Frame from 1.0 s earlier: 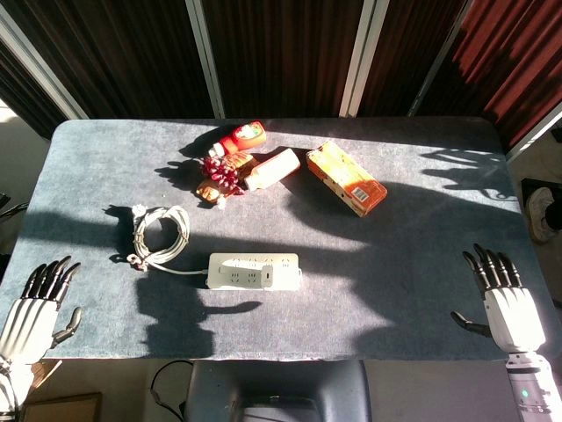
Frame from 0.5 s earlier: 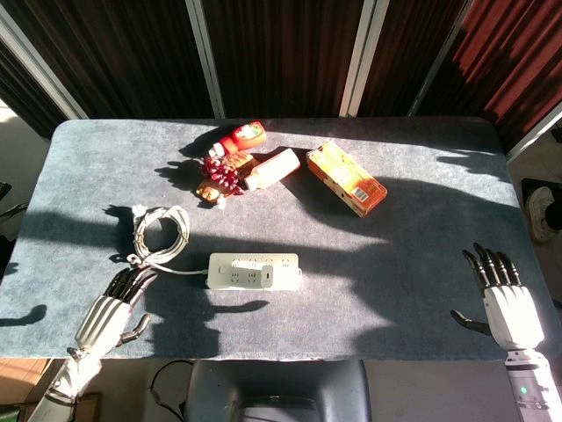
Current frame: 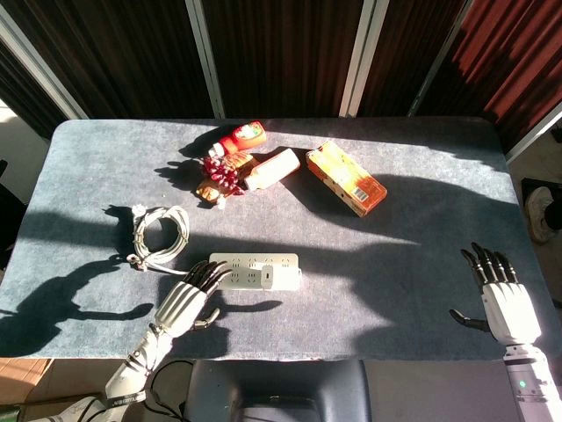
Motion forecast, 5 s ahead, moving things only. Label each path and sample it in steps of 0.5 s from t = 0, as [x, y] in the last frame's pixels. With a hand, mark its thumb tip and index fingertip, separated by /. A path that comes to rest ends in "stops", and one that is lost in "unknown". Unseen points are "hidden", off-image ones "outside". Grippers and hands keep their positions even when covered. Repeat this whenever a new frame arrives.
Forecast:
small white plug-in charger: [267, 276] [267, 276] [268, 276] [270, 277] [270, 277] [270, 280] [271, 281] [270, 282] [267, 281] [254, 273] [191, 263]
left robot hand: [218, 309]/[232, 270] [252, 303]/[270, 265] [270, 297]/[288, 260] [276, 294]/[292, 257] [275, 292]/[291, 255] [275, 292]/[289, 264] [276, 294]/[290, 267] [276, 295]/[289, 267] [274, 293]/[288, 266] [261, 286]/[272, 256] [199, 276]/[204, 242]
right robot hand: [450, 310]/[461, 250] [452, 310]/[464, 249] [454, 311]/[466, 250] [457, 312]/[471, 250] [456, 314]/[469, 251] [422, 302]/[418, 255] [360, 306]/[340, 276] [321, 312]/[295, 289] [312, 312]/[286, 289] [319, 308]/[293, 284] [358, 288]/[334, 258]

